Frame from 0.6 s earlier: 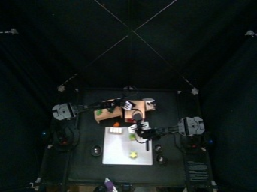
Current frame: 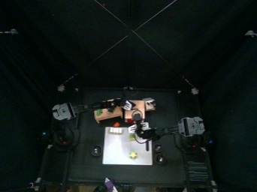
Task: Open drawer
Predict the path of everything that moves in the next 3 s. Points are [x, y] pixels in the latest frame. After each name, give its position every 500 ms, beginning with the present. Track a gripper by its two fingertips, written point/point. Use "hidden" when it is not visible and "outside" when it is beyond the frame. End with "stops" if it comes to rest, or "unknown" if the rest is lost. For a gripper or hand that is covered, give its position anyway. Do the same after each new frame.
small wooden drawer: [134, 116] [134, 119] [134, 123] [134, 126] stops
robot's right gripper: [131, 126]/[136, 125] [131, 131]/[135, 130] [131, 136]/[135, 134] [131, 140]/[135, 138] [130, 138]/[136, 135] [130, 140]/[137, 136] [131, 142]/[138, 138]

